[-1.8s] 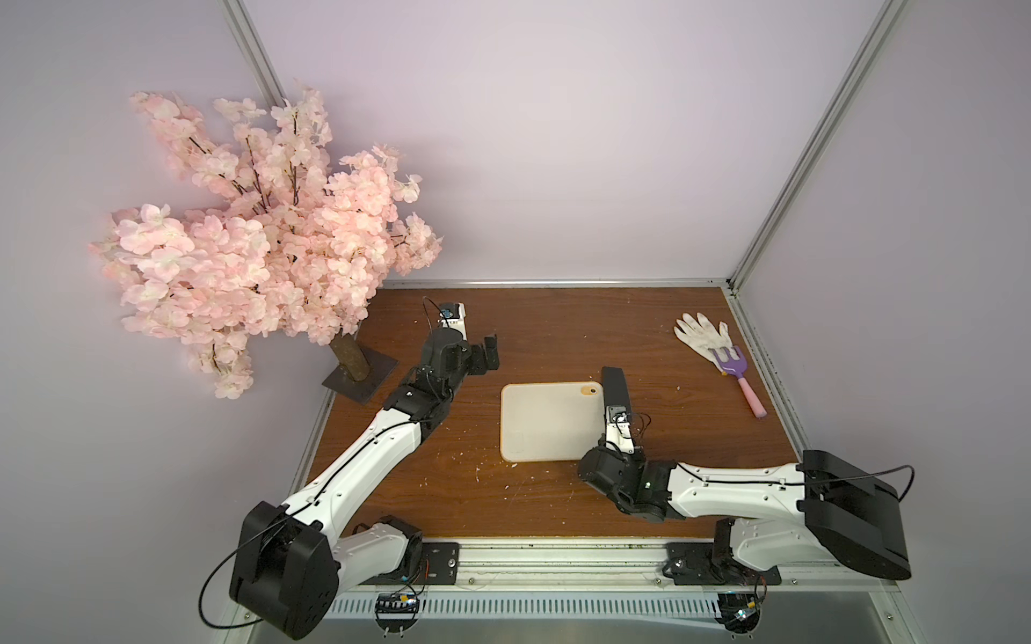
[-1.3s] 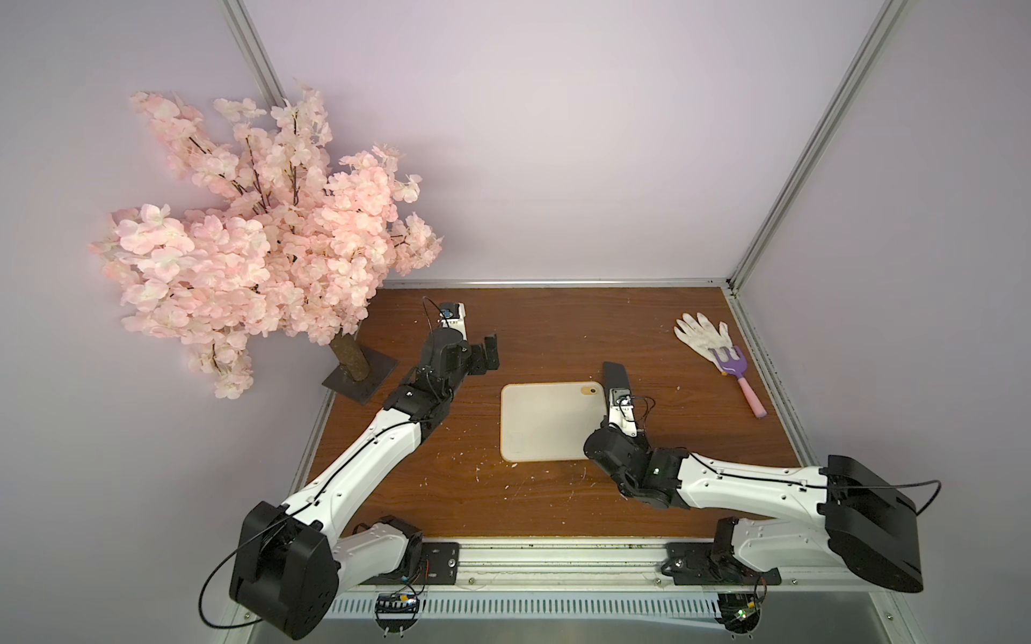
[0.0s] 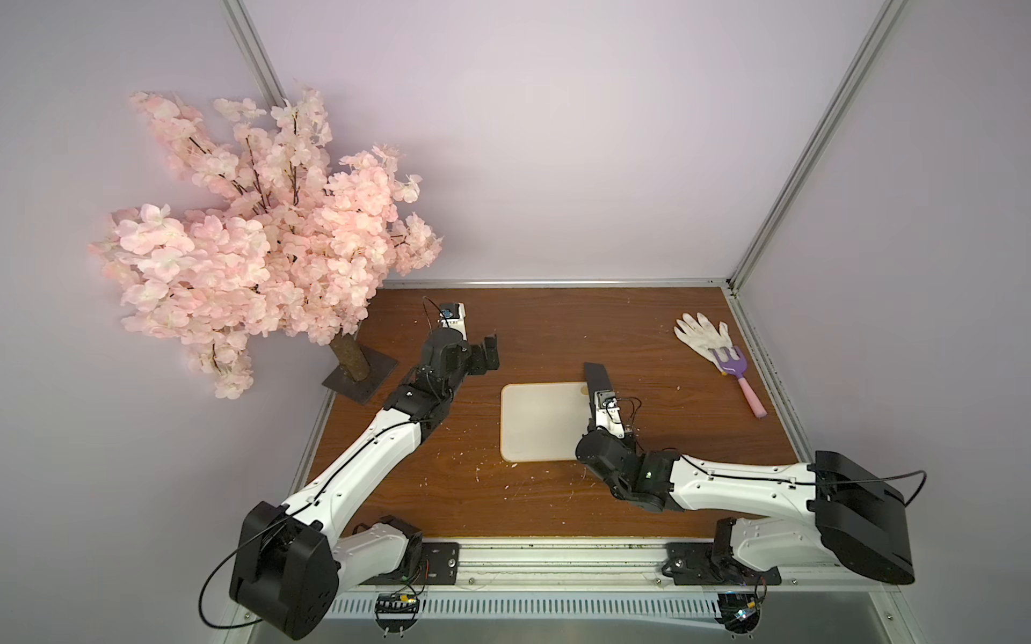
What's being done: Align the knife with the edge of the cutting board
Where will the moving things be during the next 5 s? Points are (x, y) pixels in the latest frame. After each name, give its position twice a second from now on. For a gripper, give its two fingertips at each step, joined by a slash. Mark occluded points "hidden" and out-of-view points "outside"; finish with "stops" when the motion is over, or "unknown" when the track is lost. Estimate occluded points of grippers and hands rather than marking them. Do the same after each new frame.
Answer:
robot's right gripper: (589, 421)/(601, 419) (591, 445)/(602, 443) (590, 453)/(601, 450) (590, 457)/(600, 455) (586, 474)/(602, 468) (589, 473)/(607, 468) (584, 475)/(601, 469) (591, 471)/(602, 467) (606, 447)/(617, 444) (605, 431)/(617, 428) (604, 426)/(616, 423)

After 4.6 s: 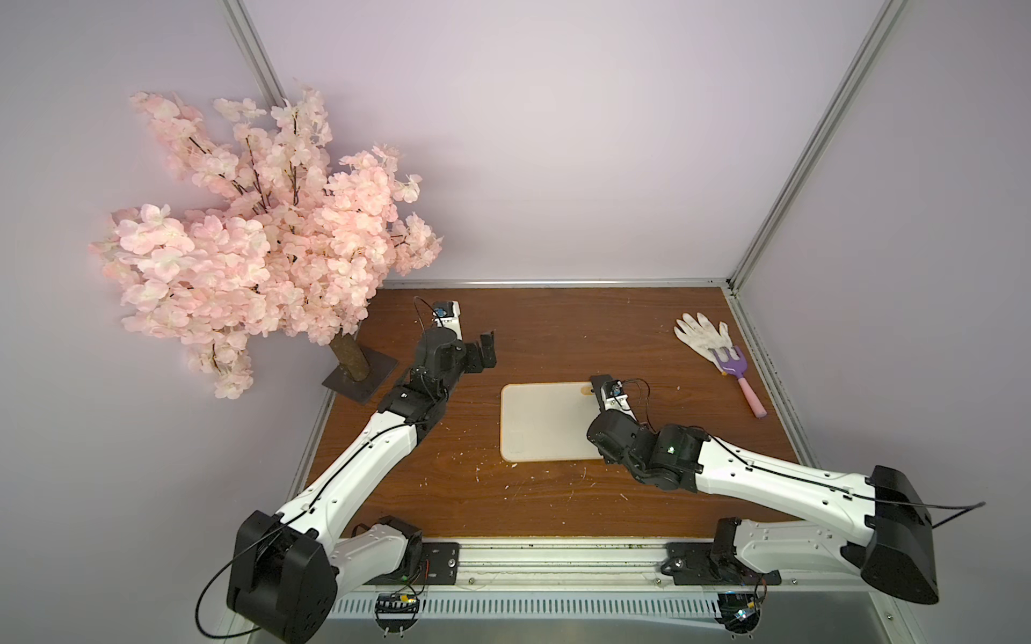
robot's right gripper: (605, 429)/(617, 426) (605, 424)/(617, 421) (602, 422)/(615, 418) (596, 434)/(608, 431) (601, 437)/(614, 434) (597, 436)/(609, 433) (598, 452)/(610, 449) (604, 478)/(616, 474) (592, 487)/(603, 483) (593, 485)/(604, 482) (585, 477)/(596, 475)

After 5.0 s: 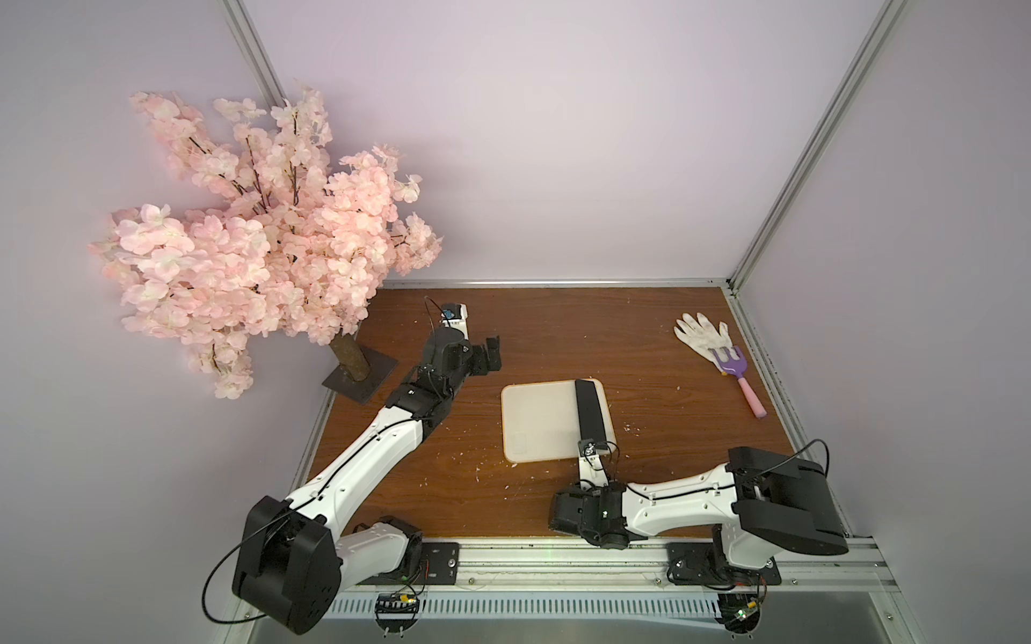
robot's left gripper: (457, 340)/(498, 338) (459, 342)/(499, 340) (459, 343)/(500, 341) (461, 344)/(501, 343) (473, 370)/(511, 365) (474, 379)/(511, 375) stops

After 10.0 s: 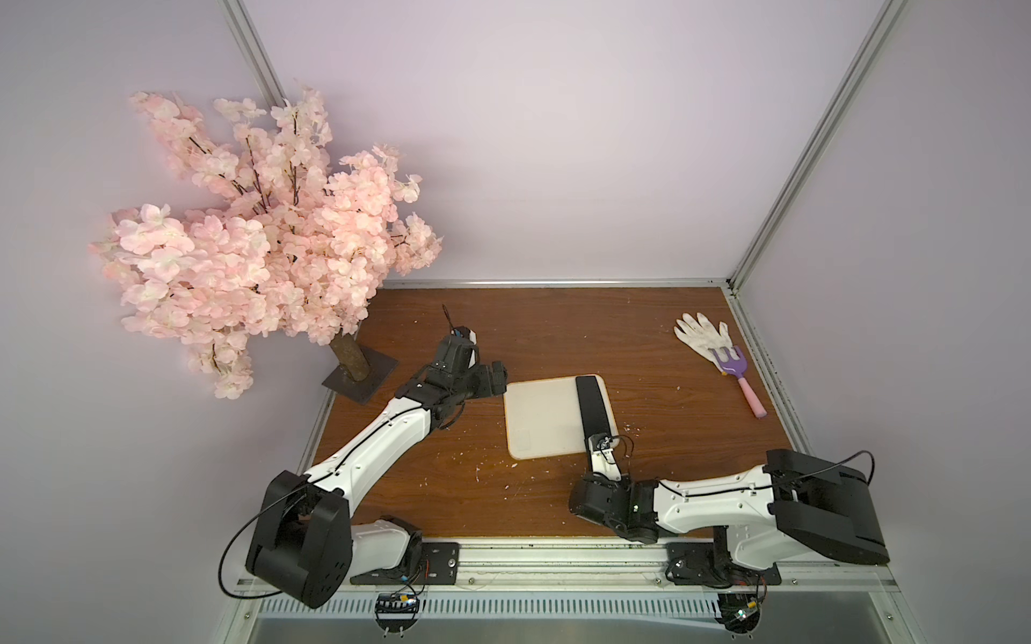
robot's left gripper: (468, 378)/(505, 373) (463, 375)/(501, 369) (463, 374)/(500, 369) (463, 374)/(500, 369) (462, 374)/(500, 369) (462, 374)/(500, 369) (462, 374)/(499, 369) (460, 374)/(497, 367) (453, 377)/(490, 369) (422, 368)/(459, 354) (406, 362)/(442, 345)
robot's right gripper: (587, 475)/(599, 473) (584, 472)/(596, 470) (586, 472)/(598, 469) (590, 472)/(602, 470) (592, 472)/(604, 470) (591, 473)/(604, 470) (583, 474)/(610, 468) (569, 465)/(608, 454) (586, 402)/(624, 397) (617, 352)/(651, 355) (654, 327)/(690, 335)

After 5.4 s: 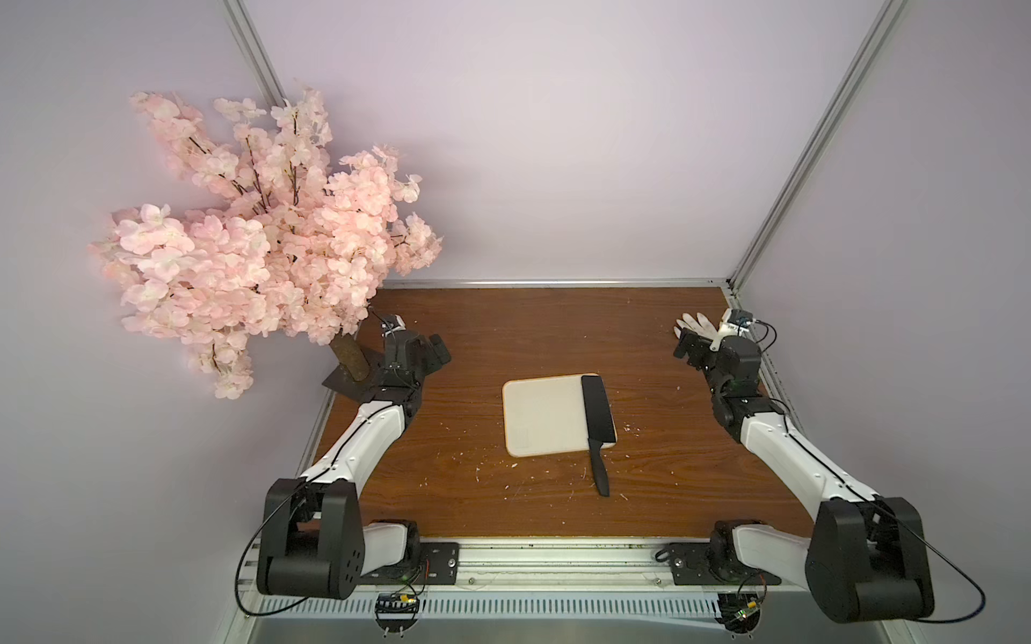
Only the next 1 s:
robot's left gripper: (400, 356)/(436, 339) (390, 371)/(428, 356) (396, 373)/(436, 366)
robot's right gripper: (684, 329)/(721, 341) (691, 353)/(728, 366) (679, 373)/(718, 379)

